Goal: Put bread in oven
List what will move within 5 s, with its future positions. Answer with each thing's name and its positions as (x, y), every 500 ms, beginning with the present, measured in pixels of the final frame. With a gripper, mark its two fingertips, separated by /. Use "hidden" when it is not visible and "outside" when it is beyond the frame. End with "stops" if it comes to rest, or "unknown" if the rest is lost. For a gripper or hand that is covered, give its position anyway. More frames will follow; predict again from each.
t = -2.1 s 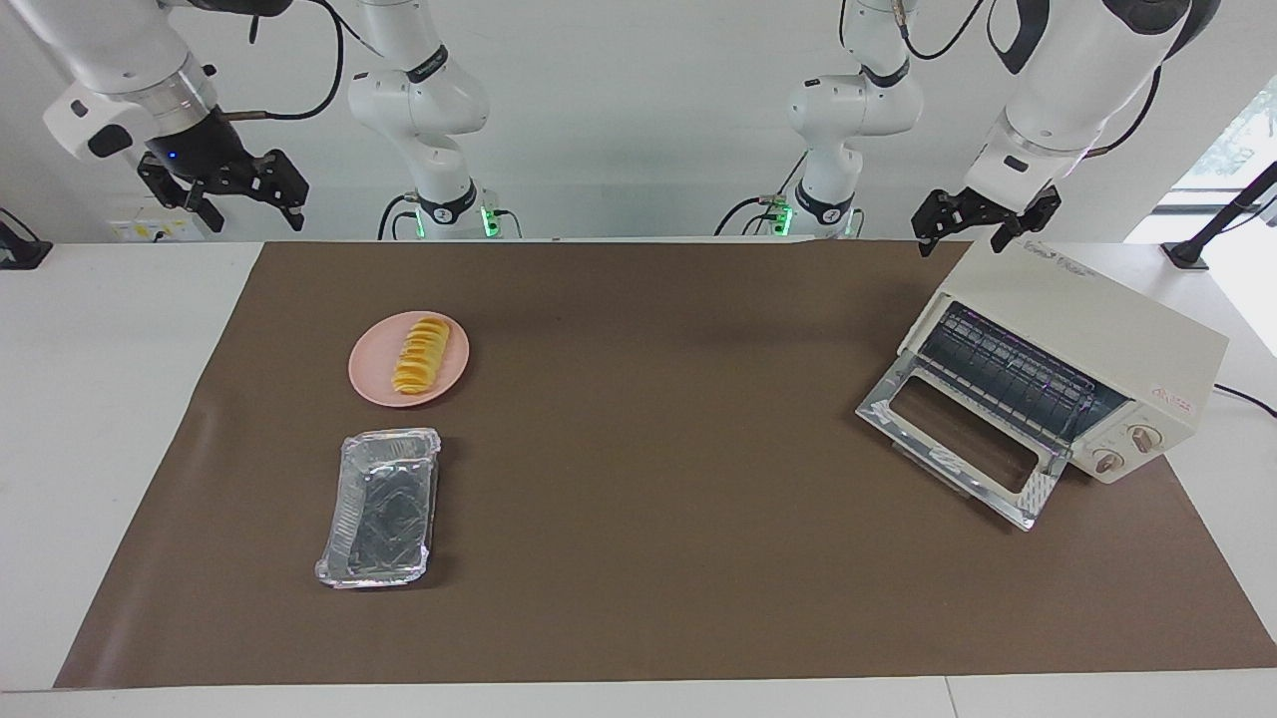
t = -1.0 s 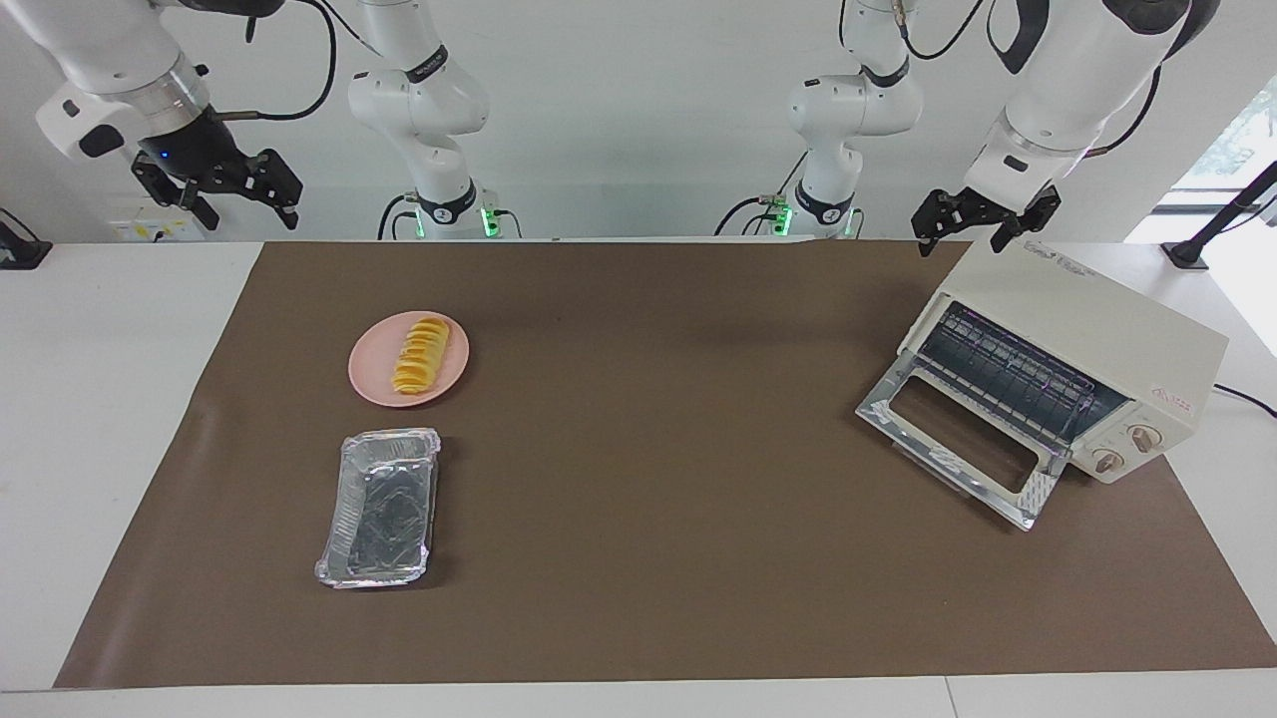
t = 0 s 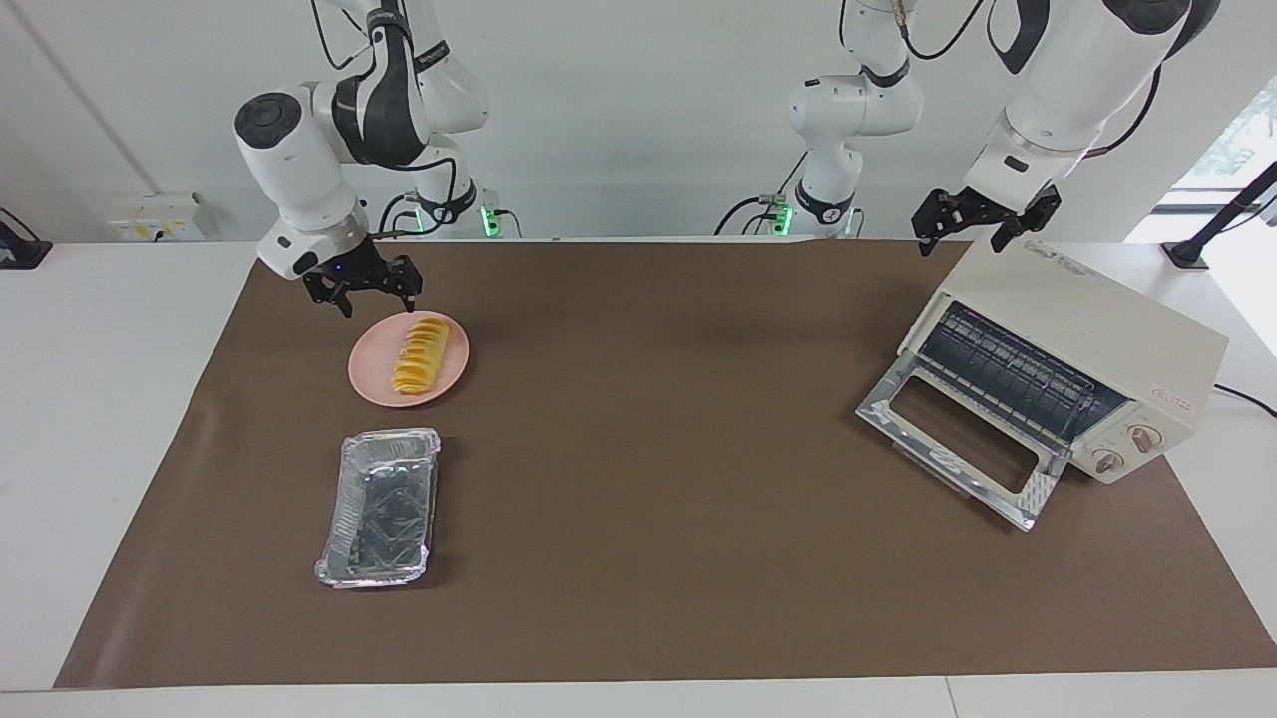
yellow ridged bread: (421, 355) (421, 355) (421, 355) (427, 355) (429, 355) (427, 346) (413, 342) (393, 390) (373, 465) (379, 502) (386, 512)
robot's right gripper: (353, 315)/(410, 311) (388, 355)/(442, 350) (395, 371)/(447, 366) (406, 376)/(442, 372) (423, 376)/(431, 376) (423, 368)/(428, 368) (398, 365)/(404, 365) (365, 422)/(372, 422) (355, 497)/(361, 496) (369, 530)/(375, 529) (370, 535)/(377, 535)

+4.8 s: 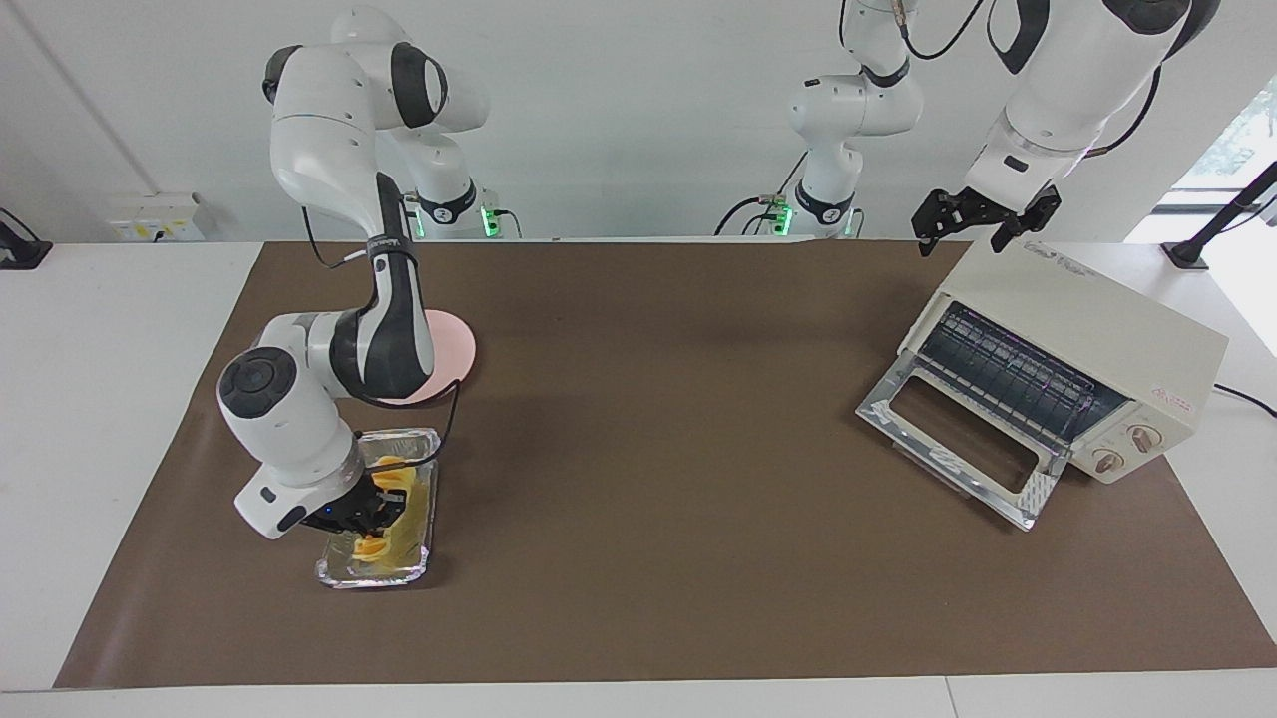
yellow ridged bread: (383, 509) (389, 517) (387, 516) (383, 515) (375, 515) (388, 513) (394, 503) (459, 458) (602, 412) (668, 400) (681, 406)
aluminium foil tray: (381, 507) (381, 507) (381, 507) (381, 507) (381, 507) (383, 503) (390, 493) (457, 448) (607, 403) (676, 393) (686, 398)
robot's right gripper: (369, 536)/(375, 536) (352, 534)/(383, 531) (316, 523)/(382, 517) (296, 532)/(361, 524) (322, 532)/(353, 528) (340, 530)/(341, 529) (340, 518)/(341, 518) (402, 465)/(403, 465) (576, 410)/(577, 410) (631, 412)/(632, 412) (642, 415)/(643, 415)

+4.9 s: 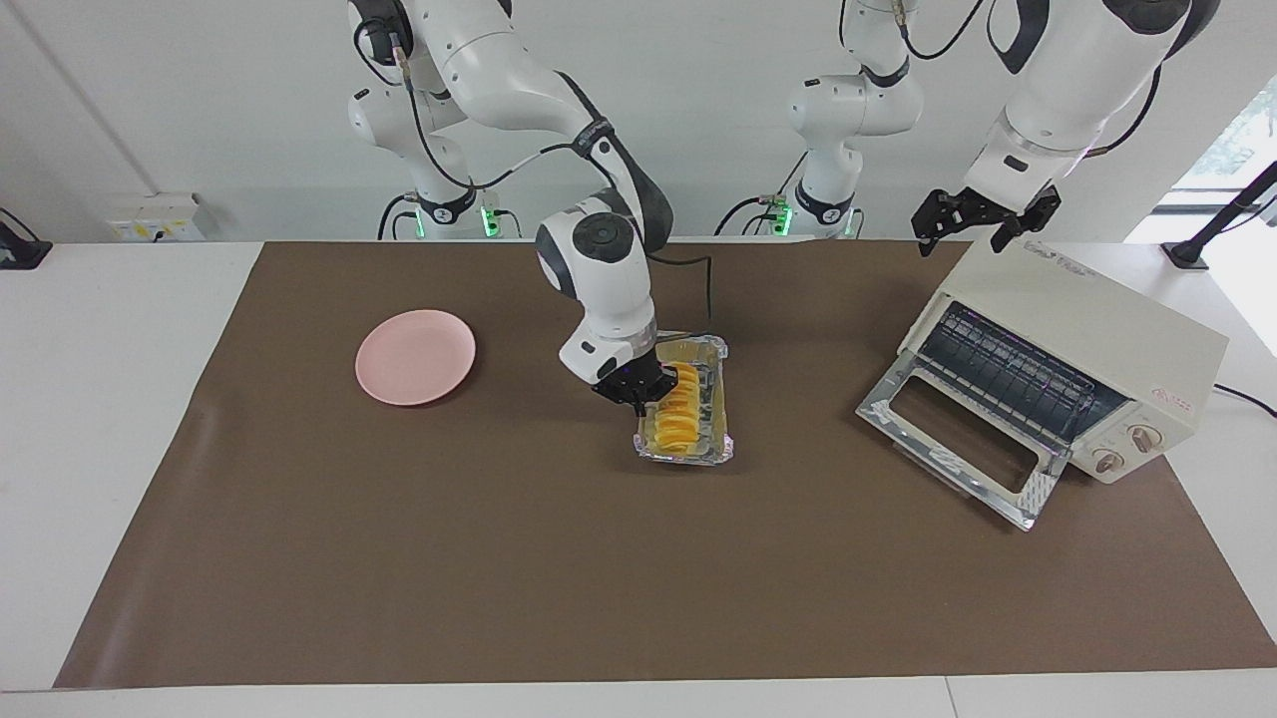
yellow ridged bread: (678, 407) (686, 405) (686, 405) (686, 405) (686, 405) (686, 405) (686, 405) (693, 401) (749, 414) (882, 425) (992, 412)
aluminium foil tray: (684, 399) (690, 397) (690, 397) (690, 397) (690, 397) (690, 397) (690, 397) (701, 393) (759, 406) (891, 418) (1000, 407)
robot's left gripper: (928, 251)/(994, 247) (928, 251)/(994, 247) (899, 250)/(968, 250) (750, 284)/(816, 288) (614, 347)/(671, 349) (612, 377)/(655, 375) (634, 396)/(660, 394) (651, 395)/(652, 395) (703, 401)/(704, 400) (861, 445)/(861, 445) (972, 422)/(973, 421)
robot's right gripper: (639, 415)/(640, 415) (652, 412)/(655, 412) (615, 401)/(662, 403) (472, 404)/(532, 409) (384, 384)/(448, 384) (308, 342)/(374, 338) (257, 270)/(328, 263) (239, 265)/(310, 258) stops

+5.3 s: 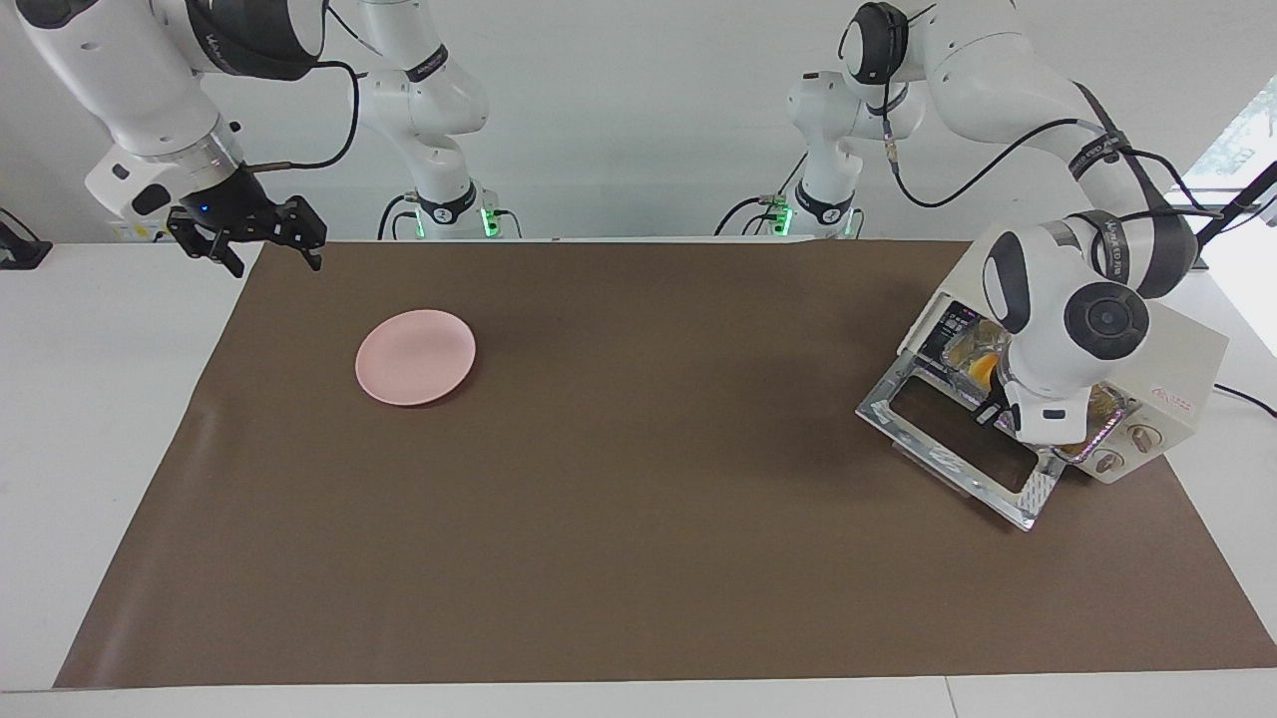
aluminium foil tray: (1026, 387) (1013, 381) (1000, 381) (1011, 381) stops
robot's left gripper: (991, 406)/(992, 405) (969, 402)/(970, 401) (965, 399)/(965, 399) (985, 395)/(986, 394) (985, 419)/(1007, 396) (1001, 427)/(1061, 401) (987, 339)/(1053, 330) (962, 257)/(1031, 256) (966, 254)/(1034, 254) (956, 247)/(1023, 247) (945, 260)/(1011, 258)

